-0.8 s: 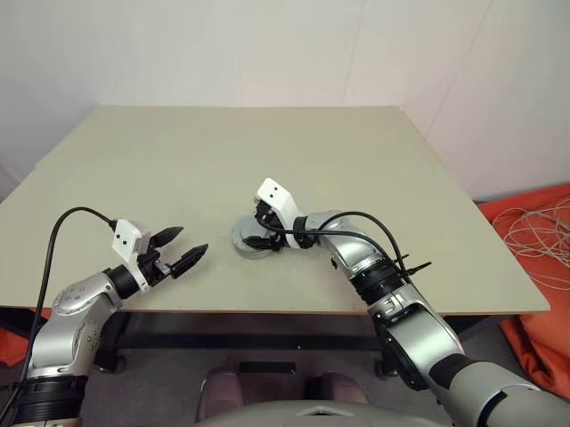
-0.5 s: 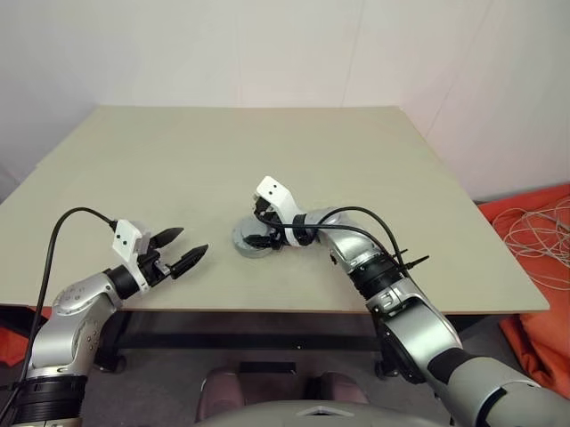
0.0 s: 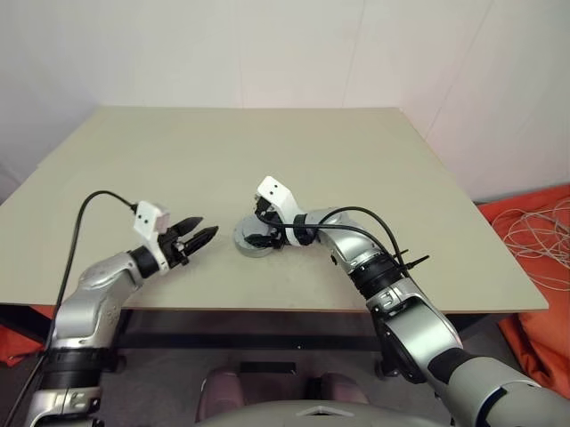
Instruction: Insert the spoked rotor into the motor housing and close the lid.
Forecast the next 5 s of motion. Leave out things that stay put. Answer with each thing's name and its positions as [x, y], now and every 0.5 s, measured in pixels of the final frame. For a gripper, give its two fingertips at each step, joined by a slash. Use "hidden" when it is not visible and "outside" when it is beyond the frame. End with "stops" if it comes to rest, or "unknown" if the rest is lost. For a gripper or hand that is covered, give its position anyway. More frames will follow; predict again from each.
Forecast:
grey round motor housing with lid: [256, 236] [255, 238] [257, 238] [259, 238] [259, 240] [257, 241] [256, 241] [256, 239] [256, 235] [254, 213] [244, 206]
left gripper: [203, 218]/[218, 227] [239, 219]/[244, 221] [241, 220]/[247, 221] [244, 220]/[249, 221] [245, 220]/[250, 221] [244, 221]/[249, 222] [244, 221]/[249, 221] [242, 220]/[245, 218] [224, 224]/[226, 220] [226, 228]/[221, 209] [232, 229]/[226, 202]
right gripper: [244, 238]/[256, 215] [242, 239]/[254, 215] [251, 235]/[266, 212] [272, 208]/[291, 198] [274, 220]/[288, 238] [266, 225]/[281, 246] [263, 229]/[277, 248] [265, 233]/[273, 245] [266, 230]/[274, 240] [268, 212]/[275, 223] [259, 205]/[267, 217]

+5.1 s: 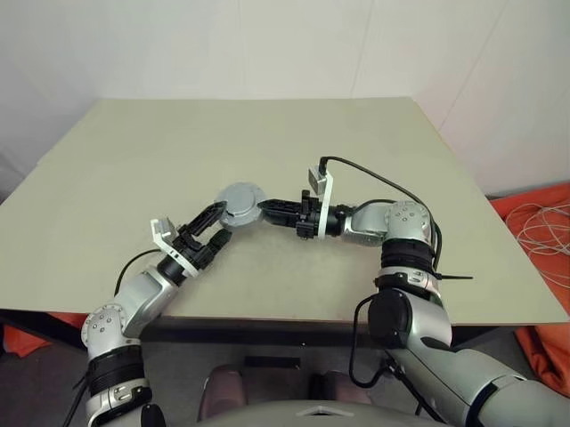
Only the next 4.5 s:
grey round motor housing with lid: [241, 206] [242, 204] [245, 209] [209, 205] [168, 204] [145, 212] [142, 218] stops
left gripper: [232, 229]/[227, 201] [232, 221]/[229, 200] [235, 223]/[232, 203] [201, 216]/[198, 200] [162, 210]/[160, 199] [141, 217]/[144, 208] [138, 225]/[155, 219] [144, 216]/[174, 218] [154, 208]/[183, 218] [163, 201]/[193, 217]
right gripper: [256, 205]/[265, 217] [258, 205]/[265, 216] [254, 197]/[265, 222] [264, 218]/[275, 220] [270, 231]/[282, 208] [273, 240]/[286, 207] [275, 241]/[287, 209] [281, 241]/[294, 210] [293, 236]/[308, 207] [301, 231]/[318, 206]

